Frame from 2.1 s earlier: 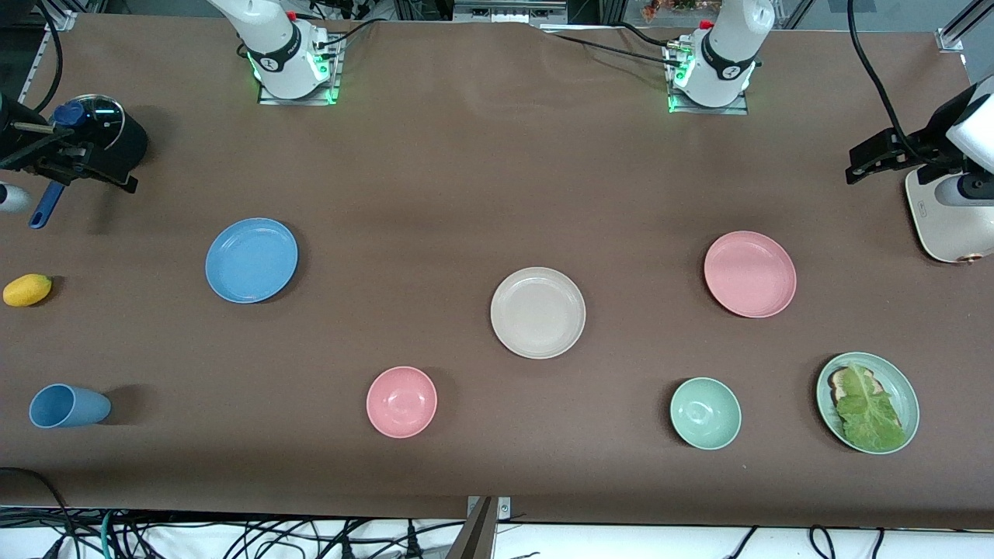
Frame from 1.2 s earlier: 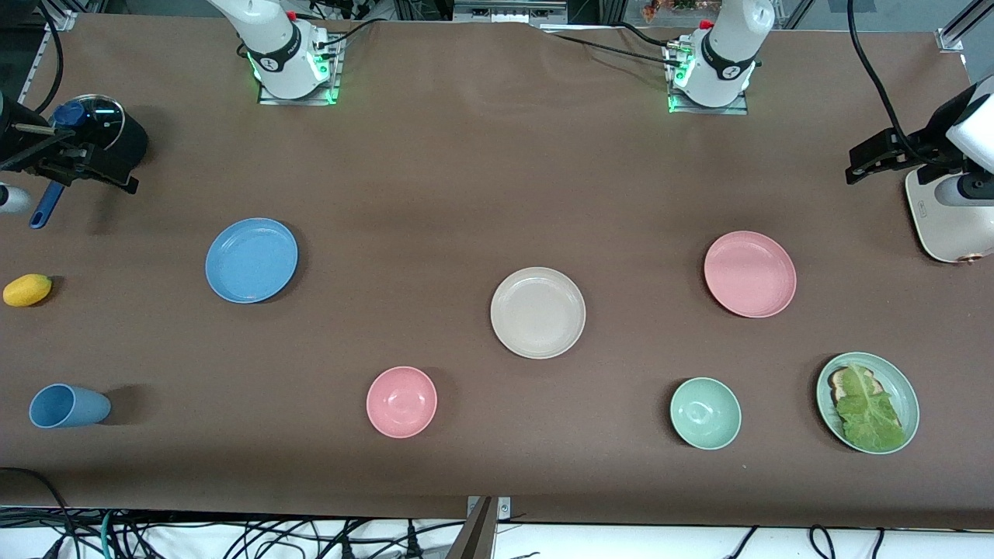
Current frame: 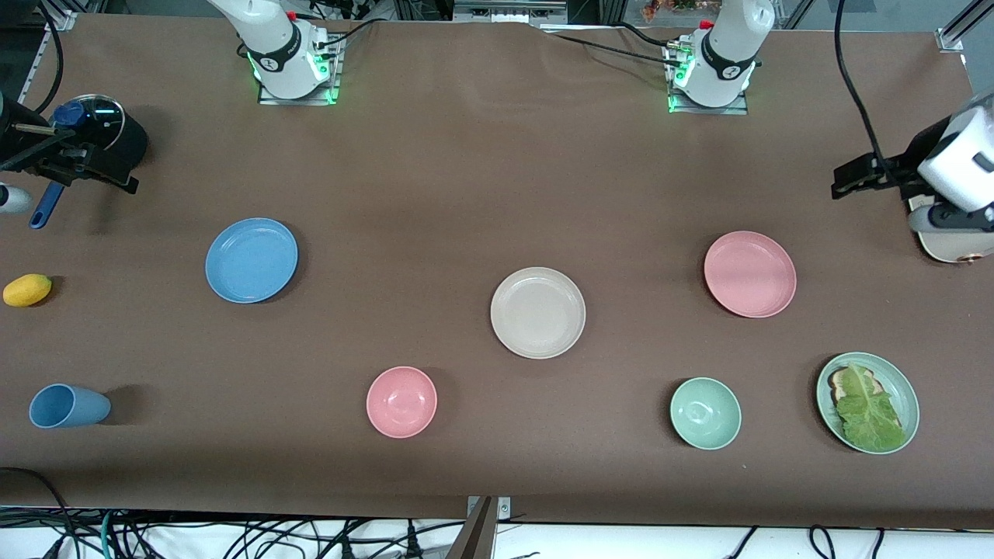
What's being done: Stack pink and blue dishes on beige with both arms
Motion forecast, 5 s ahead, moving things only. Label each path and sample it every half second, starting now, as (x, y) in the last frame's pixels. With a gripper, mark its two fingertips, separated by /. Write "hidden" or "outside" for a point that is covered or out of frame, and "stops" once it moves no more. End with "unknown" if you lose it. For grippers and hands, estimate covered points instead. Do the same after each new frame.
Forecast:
robot's left gripper: (835, 192)/(899, 192) (801, 252)/(858, 252) (773, 268)/(823, 267) (787, 278)/(828, 276) (780, 275)/(819, 276) (778, 268)/(814, 274) (778, 269)/(810, 277) (768, 272)/(798, 281) (775, 277)/(788, 281) (781, 280)/(783, 280) (788, 287)/(790, 288)

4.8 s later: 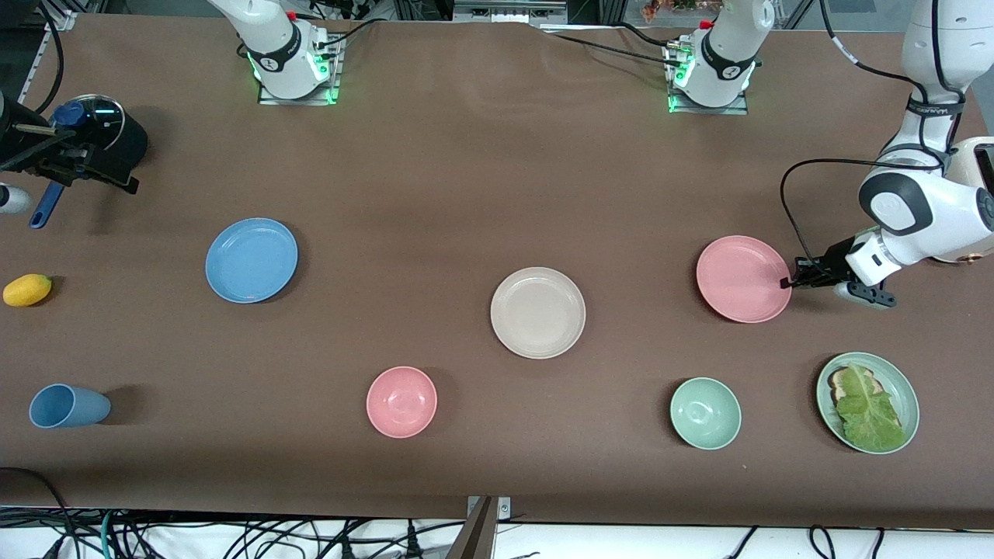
pink plate: (744, 279) (734, 277) (723, 275) (681, 275) (601, 280) (543, 284) (527, 285) (531, 286) (535, 293) (539, 305) (543, 313)
robot's left gripper: (784, 286)/(786, 286) (801, 282)/(803, 282) (799, 276)/(801, 277) (723, 275)/(726, 275) (637, 276)/(639, 276) (586, 278)/(588, 278) (572, 279)/(575, 279) (573, 278)/(575, 278) (575, 286)/(577, 286) (580, 297)/(582, 296) (584, 304)/(586, 304)

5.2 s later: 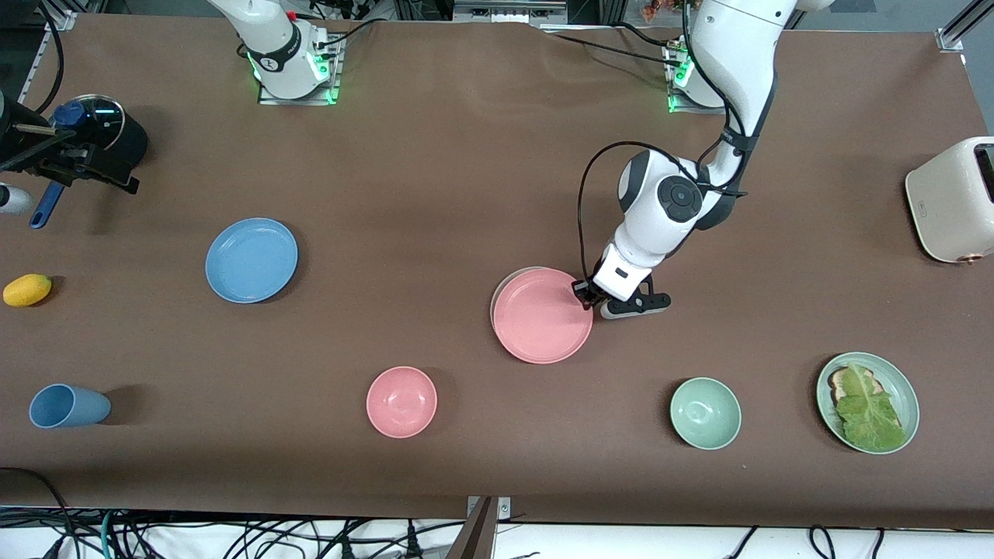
robot's left gripper: (584, 305)/(586, 305) (584, 306)/(588, 305) (577, 307)/(596, 305) (617, 313)/(649, 313) (701, 308)/(744, 315) (793, 294)/(840, 307) (803, 269)/(856, 275) (836, 240)/(895, 244) (863, 204)/(924, 207) (883, 195)/(946, 197) (872, 183)/(936, 187)
robot's right gripper: (74, 181)/(134, 189) (74, 181)/(134, 189) (77, 182)/(136, 188) (76, 182)/(136, 188) (75, 181)/(134, 189) (86, 200)/(141, 210) (131, 238)/(179, 247) (174, 252)/(214, 262) (189, 252)/(223, 263) (197, 253)/(226, 262) (207, 255)/(224, 259)

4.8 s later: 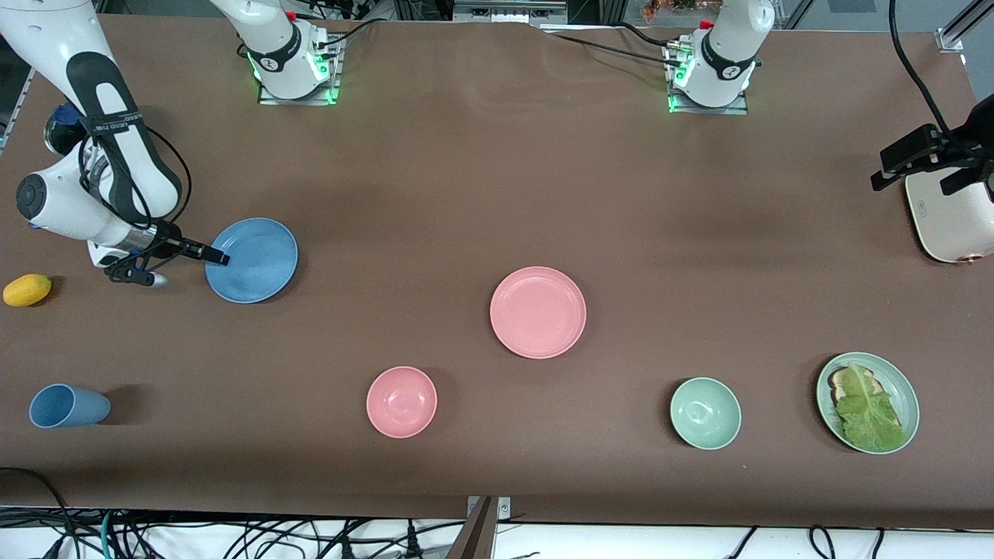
blue plate: (252, 259) (252, 263) (253, 267) (274, 268) (338, 274) (422, 287) (505, 300) (535, 306) stops
robot's left gripper: (876, 184)/(940, 188) (861, 177)/(924, 180) (859, 172)/(922, 174) (862, 169)/(925, 172) (862, 169)/(925, 173) (833, 180)/(894, 186) (820, 178)/(881, 186) (813, 173)/(875, 183) (819, 156)/(884, 167) stops
robot's right gripper: (199, 253)/(225, 260) (211, 259)/(220, 261) (216, 259)/(218, 260) (221, 265)/(222, 265) (307, 265)/(309, 265) (429, 268)/(432, 268) (481, 293)/(483, 293) (494, 294)/(496, 294) (492, 295)/(495, 295) (477, 299)/(506, 299) (374, 284)/(419, 287)

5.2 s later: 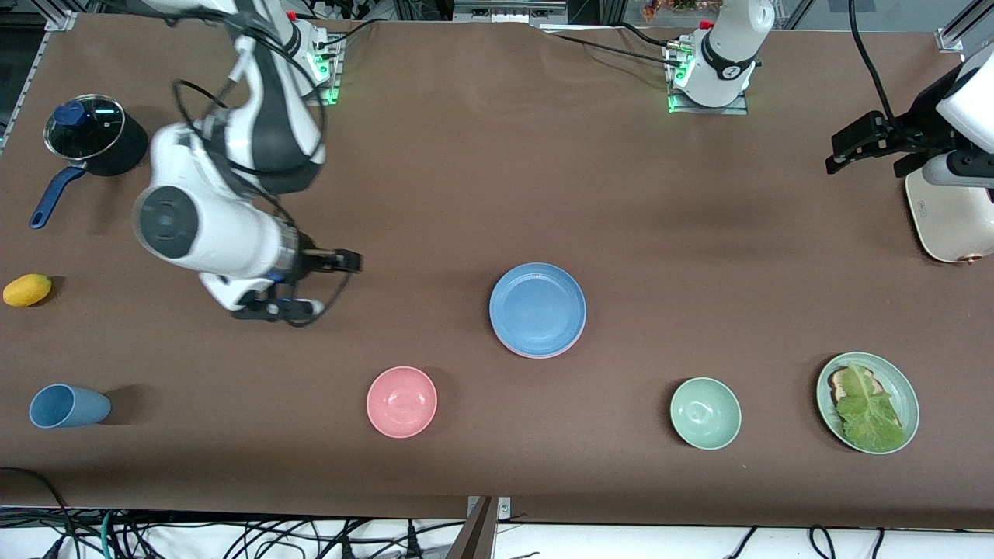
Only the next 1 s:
robot's right gripper: (302, 266)/(350, 267) (167, 201)/(225, 201) (95, 183)/(151, 194)

